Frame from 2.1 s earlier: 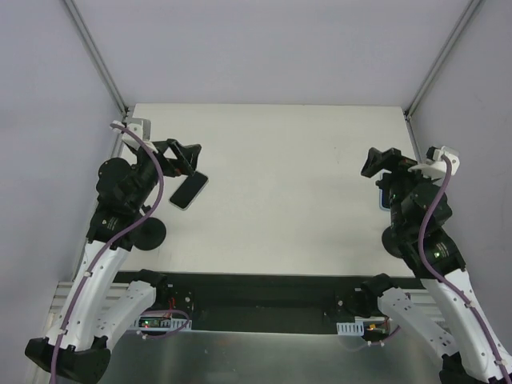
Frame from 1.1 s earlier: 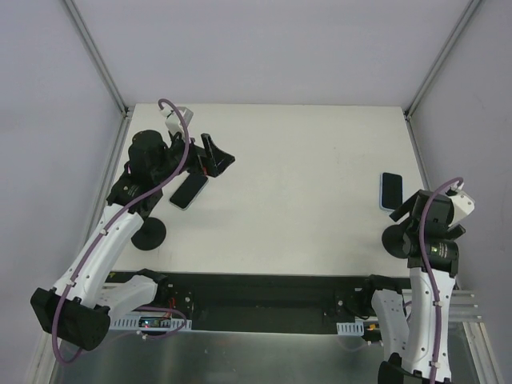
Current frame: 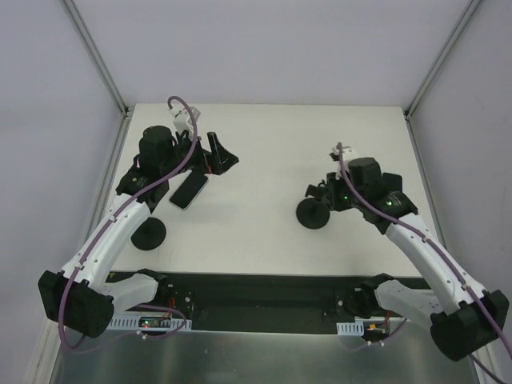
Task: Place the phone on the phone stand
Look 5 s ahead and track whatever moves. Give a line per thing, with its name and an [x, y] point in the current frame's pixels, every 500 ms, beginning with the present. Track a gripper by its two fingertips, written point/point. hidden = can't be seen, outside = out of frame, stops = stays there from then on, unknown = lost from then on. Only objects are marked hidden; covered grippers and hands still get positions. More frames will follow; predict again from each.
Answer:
phone with light blue case: [391, 192] [391, 192] [391, 192] [391, 192] [391, 192] [389, 191] [382, 190] [375, 189] stops
black round-base phone stand: [314, 206] [299, 204] stops
robot's left gripper: [216, 154]/[238, 157] [233, 158]/[252, 158] [234, 167]/[253, 166] [235, 168]/[253, 167] [236, 168]/[254, 167] [237, 169]/[254, 168] [237, 170]/[254, 169] [237, 171]/[254, 169] [237, 171]/[254, 169] [237, 175]/[255, 172] [243, 177]/[260, 177]
robot's right gripper: [326, 198]/[331, 197] [307, 195]/[311, 192] [338, 173]/[368, 172] [389, 163]/[411, 179] [387, 177]/[407, 193] [379, 186]/[402, 197] [373, 188]/[395, 195] [362, 189]/[387, 194] [374, 182]/[375, 182] [354, 170]/[379, 174] [360, 178]/[384, 184]

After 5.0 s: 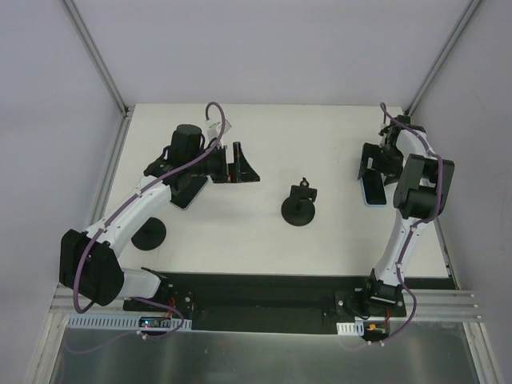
phone with light blue case: [374, 188] [369, 189] [367, 189] [365, 189] [352, 165] [319, 138] [266, 138] [231, 154] [220, 155] [208, 154] [186, 148]
robot's left gripper: [243, 177]/[260, 177] [242, 176]/[259, 176] [242, 175]/[259, 176] [240, 175]/[258, 176] [240, 175]/[258, 176] [246, 162]/[262, 160] [216, 142]/[233, 140] [209, 137]/[225, 143] [228, 149]/[239, 152] [231, 153]/[233, 153] [169, 142]/[171, 142]
robot's right gripper: [360, 178]/[384, 184] [356, 188]/[380, 190] [359, 190]/[378, 191] [356, 190]/[376, 190] [349, 178]/[370, 178] [314, 136]/[335, 126] [260, 155]/[274, 133] [231, 173]/[239, 149] [234, 173]/[242, 149] [233, 173]/[242, 148] [211, 149]/[232, 125]

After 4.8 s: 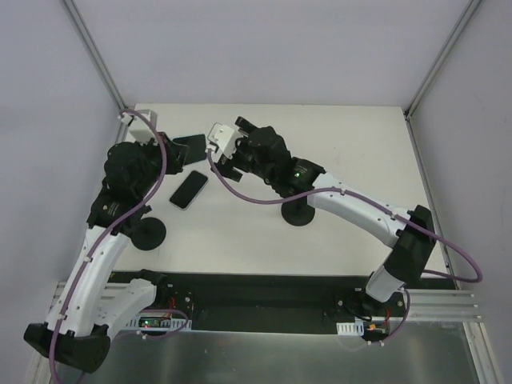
phone with light blue case: [186, 150] [187, 144] [197, 144] [204, 148] [208, 150] [196, 146] [188, 142] [193, 140] [202, 139] [205, 136] [213, 140]
robot's left gripper: [185, 145]/[186, 145] [177, 143]/[179, 143] [196, 144]/[197, 145] [202, 146]/[204, 147] [207, 147]/[209, 148] [194, 143]/[195, 143] [177, 140]/[178, 139] [183, 139]/[184, 139] [195, 138]/[196, 137] [191, 156]/[203, 148] [142, 148]/[173, 151]
robot's right gripper: [223, 160]/[239, 131] [201, 132]/[216, 143] [198, 151]/[203, 175] [214, 133]/[212, 157] [216, 132]/[213, 156] [217, 125]/[214, 139] [218, 130]/[217, 145] [213, 129]/[211, 142] [210, 135]/[209, 141] [209, 139]/[209, 140] [215, 127]/[215, 127]

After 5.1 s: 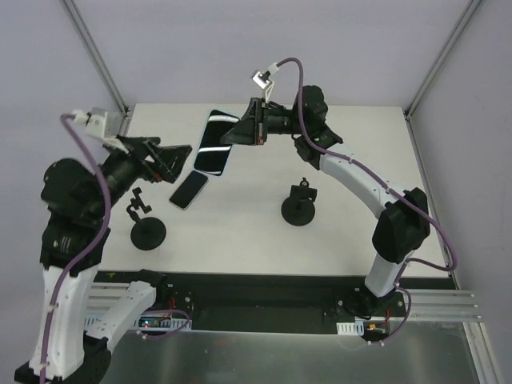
phone with light blue case: [216, 142] [249, 173] [250, 181] [235, 175] [232, 168] [231, 166] [230, 167] [230, 170] [232, 171] [230, 174] [224, 174]
robot's left gripper: [163, 136]/[192, 143] [232, 153]/[243, 162] [250, 175]/[252, 179] [241, 177]/[242, 178] [233, 165]/[234, 166] [232, 162]/[233, 165] [228, 155]/[232, 164] [228, 156]/[230, 161] [230, 158]/[231, 159] [225, 160]/[226, 161] [216, 159]/[218, 160]
robot's right gripper: [221, 138]/[221, 138] [253, 170]/[253, 169] [253, 178]/[253, 177] [248, 186]/[246, 174] [239, 180]/[238, 167] [234, 177]/[234, 176] [234, 177]/[234, 176] [234, 181]/[233, 179] [234, 182]/[234, 180] [246, 179]/[257, 161] [302, 202]/[328, 199]

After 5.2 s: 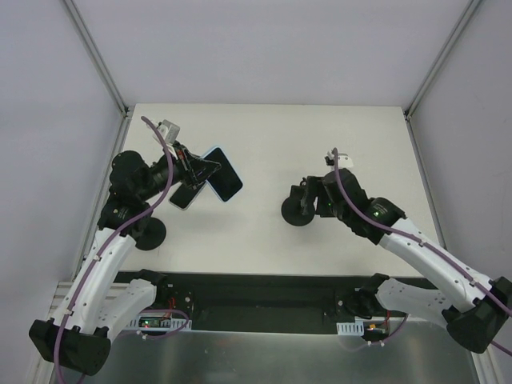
phone with light blue case: [222, 174] [225, 177] [228, 178] [248, 200] [281, 210] [310, 201] [309, 201] [304, 203] [297, 204] [291, 205] [290, 191]
black round-base phone stand: [299, 204] [299, 204] [298, 205] [290, 208] [282, 215] [277, 223] [277, 223] [275, 222] [280, 219] [284, 216] [282, 208]
robot's left gripper: [218, 161]/[220, 162] [221, 164]/[222, 165] [223, 165]/[225, 165] [247, 186]/[247, 187] [293, 199]/[293, 202] [318, 195]/[317, 197] [315, 191]/[315, 193] [311, 194]/[310, 196] [306, 195]/[305, 197] [287, 193]/[288, 195] [291, 179]/[294, 180]
robot's right gripper: [304, 201]/[327, 201] [312, 196]/[321, 196] [313, 194]/[316, 194] [309, 193]/[309, 193] [301, 194]/[302, 194] [301, 197]/[301, 197] [300, 197]/[301, 197] [300, 197]/[300, 196] [299, 197]/[299, 197] [304, 201]/[304, 201] [299, 202]/[299, 202]

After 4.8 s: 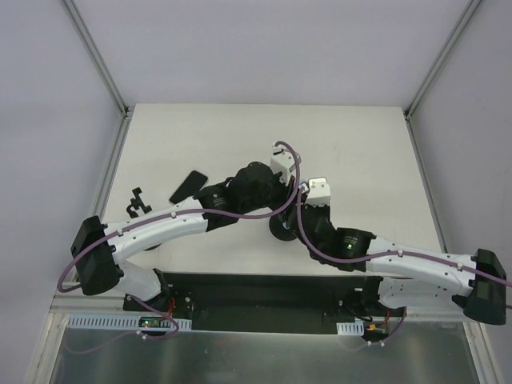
phone with light blue case: [294, 202] [281, 179] [274, 199] [274, 209] stops
black round-base phone stand: [286, 218] [274, 195] [271, 207] [272, 220] stops
robot's left gripper: [290, 191]/[292, 192] [280, 171]/[283, 172] [273, 190]/[275, 192] [279, 201]/[279, 203] [278, 199]/[279, 202] [272, 186]/[282, 207] [221, 151]/[248, 168] [196, 154]/[228, 166] [188, 153]/[221, 164] stops
robot's right gripper: [307, 201]/[308, 201] [291, 203]/[298, 202] [285, 217]/[302, 200] [274, 222]/[281, 205] [275, 216]/[279, 210] [269, 218]/[288, 205] [274, 223]/[299, 213] [261, 208]/[292, 201] [260, 199]/[293, 196] [261, 201]/[291, 198] [262, 201]/[289, 198]

